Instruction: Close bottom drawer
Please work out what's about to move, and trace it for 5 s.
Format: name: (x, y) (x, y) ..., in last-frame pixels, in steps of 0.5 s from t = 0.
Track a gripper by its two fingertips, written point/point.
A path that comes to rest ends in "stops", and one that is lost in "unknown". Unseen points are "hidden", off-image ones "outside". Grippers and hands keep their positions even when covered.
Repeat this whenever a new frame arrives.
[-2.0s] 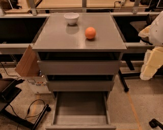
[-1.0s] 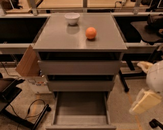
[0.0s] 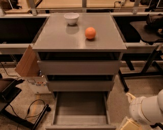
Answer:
grey drawer: (81, 111) (81, 111) (81, 111) (81, 111) (81, 111) (81, 111) (81, 111) (81, 111) (81, 110) (81, 108) (81, 105)
robot gripper with yellow fingers: (127, 94)/(119, 129) (115, 105)/(108, 129) (104, 118)/(99, 129) (99, 128)/(96, 129) outside outside (96, 129)/(91, 129) (93, 129)/(89, 129) (90, 126)/(87, 129) (90, 124)/(86, 129) (89, 119)/(84, 126)

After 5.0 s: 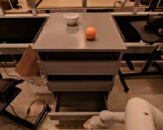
grey drawer: (81, 105) (81, 103) (81, 102) (80, 100) (80, 99) (80, 98) (80, 98) (80, 97) stops
robot gripper with yellow fingers: (89, 119)/(84, 126) (89, 115)/(84, 121) (90, 110)/(85, 116) (91, 105)/(86, 111) (92, 101)/(86, 105) (92, 100)/(87, 104) (92, 99)/(87, 103) (91, 99)/(85, 107) (91, 99)/(83, 111) (91, 99)/(84, 110) (90, 101)/(85, 109)

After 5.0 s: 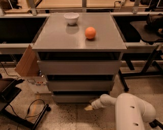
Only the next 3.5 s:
robot gripper with yellow fingers: (90, 101)/(85, 109) (94, 103)/(92, 107) (100, 99)/(98, 101) (102, 93)/(101, 95) (102, 93)/(101, 95) (105, 96)/(104, 97) (108, 98)/(107, 100) (114, 107)/(112, 109)

